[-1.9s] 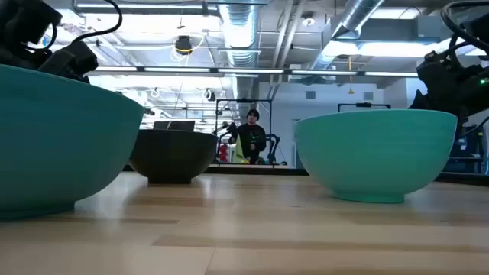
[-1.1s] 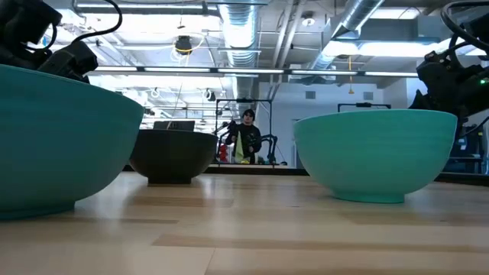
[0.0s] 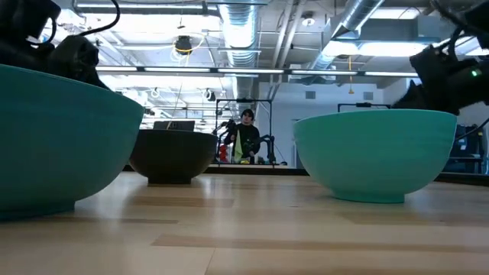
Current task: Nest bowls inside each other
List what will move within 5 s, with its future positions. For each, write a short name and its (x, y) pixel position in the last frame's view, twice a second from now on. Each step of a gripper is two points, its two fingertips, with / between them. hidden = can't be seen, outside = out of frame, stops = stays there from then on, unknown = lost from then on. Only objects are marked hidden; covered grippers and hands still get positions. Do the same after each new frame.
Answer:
robot's left gripper: (128, 111)/(128, 109) (137, 69)/(136, 65) (154, 35)/(154, 33) (171, 52)/(172, 51) (163, 85)/(163, 83) (166, 113)/(164, 112) (159, 122)/(157, 121) (168, 90)/(166, 87) (164, 47)/(163, 45) (163, 41)/(162, 39) (163, 41)/(162, 39)
robot's right gripper: (376, 120)/(378, 123) (356, 64)/(356, 69) (345, 57)/(345, 59) (311, 80)/(313, 82) (313, 86)/(314, 87) (313, 85)/(314, 87) (310, 83)/(312, 84) (288, 96)/(290, 96) (234, 97)/(235, 97) (212, 109)/(212, 108) (207, 121)/(206, 119)

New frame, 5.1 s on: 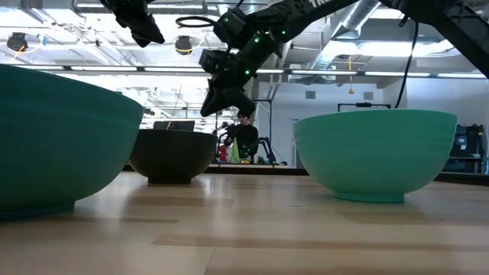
robot's right gripper: (204, 119)/(203, 116) (204, 122)/(203, 120) (203, 119)/(202, 117) (201, 122)/(200, 120) (228, 132)/(227, 132) (225, 108)/(224, 108) (219, 83)/(218, 85) (214, 105)/(213, 107) (220, 114)/(219, 117) (226, 123)/(223, 126) (219, 127)/(213, 124)

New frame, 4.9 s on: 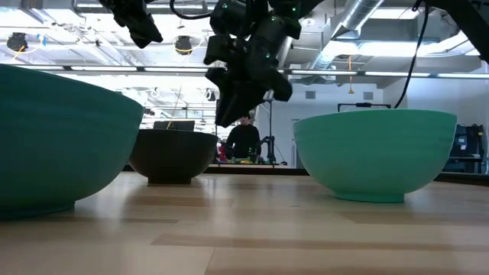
black bowl: (173, 155) (177, 149) (204, 151) (205, 155) (206, 156) (206, 156) (205, 156) (204, 156) (203, 156) (204, 155) (211, 142)
robot's right gripper: (224, 129)/(217, 126) (223, 142)/(214, 138) (210, 134)/(203, 130) (235, 126)/(226, 124) (237, 123)/(226, 122) (225, 127)/(216, 126) (217, 125)/(209, 123) (223, 143)/(214, 142) (213, 139)/(206, 137) (219, 157)/(215, 155) (225, 139)/(225, 139)

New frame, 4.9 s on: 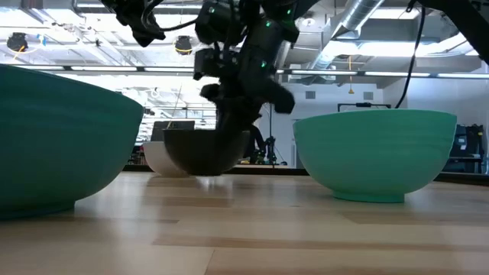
black bowl: (206, 151) (230, 104) (263, 80) (316, 69) (361, 54) (364, 74) (368, 96) (374, 99) (370, 105) (366, 111) (369, 109)
robot's left gripper: (164, 37)/(163, 35) (164, 35)/(162, 32) (163, 33)/(161, 30) (173, 28)/(172, 25) (192, 45)/(191, 42) (198, 31)/(197, 28) stops
robot's right gripper: (220, 150)/(220, 150) (230, 68)/(230, 68) (259, 73)/(259, 73) (326, 61)/(326, 61) (412, 25)/(412, 25) (416, 58)/(415, 58) (423, 84)/(416, 87) (429, 85)/(419, 89) (410, 103)/(409, 103) (416, 104)/(398, 108) (414, 79)/(391, 90)

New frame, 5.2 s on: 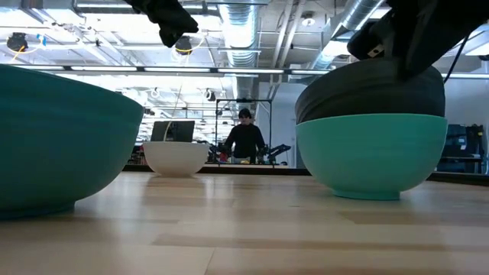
black bowl: (371, 108) (360, 109) (358, 114) (358, 135) stops
green bowl: (371, 154) (363, 154) stops
robot's left gripper: (198, 30)/(197, 27) (197, 30)/(197, 27) (197, 31)/(197, 28) (197, 31)/(197, 28) (197, 31)/(197, 28) (197, 32)/(196, 29) (180, 62)/(180, 59) (177, 101)/(177, 99) (183, 130)/(183, 128) (184, 125)/(184, 124) (179, 129)/(179, 128)
robot's right gripper: (411, 81)/(391, 90) (386, 88)/(384, 89) (384, 93)/(384, 93) (400, 128)/(398, 128) (415, 127)/(393, 129) (386, 59)/(368, 68) outside (290, 21)/(291, 24) (250, 13)/(254, 17) (244, 17)/(249, 23) (244, 19)/(249, 26)

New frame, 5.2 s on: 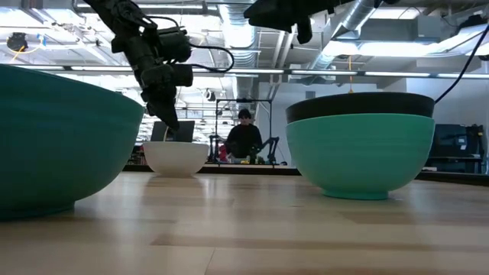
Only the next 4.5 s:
white bowl: (176, 158) (176, 158) (178, 158) (178, 158) (178, 158) (178, 158) (181, 156) (196, 144) (227, 104) (261, 55)
robot's left gripper: (177, 130)/(177, 129) (178, 145)/(179, 144) (180, 145)/(180, 145) (183, 143)/(183, 143) (181, 124)/(181, 124) (176, 134)/(177, 132) (183, 152)/(183, 152) (199, 134)/(199, 134) (223, 100)/(223, 100) (263, 16)/(263, 16)
robot's right gripper: (244, 19)/(249, 26) (244, 19)/(249, 26) (244, 19)/(249, 26) (244, 20)/(249, 26) (244, 22)/(249, 28) (244, 22)/(249, 28) (245, 27)/(250, 33) (247, 27)/(251, 32) (305, 15)/(305, 22) (376, 22)/(373, 30)

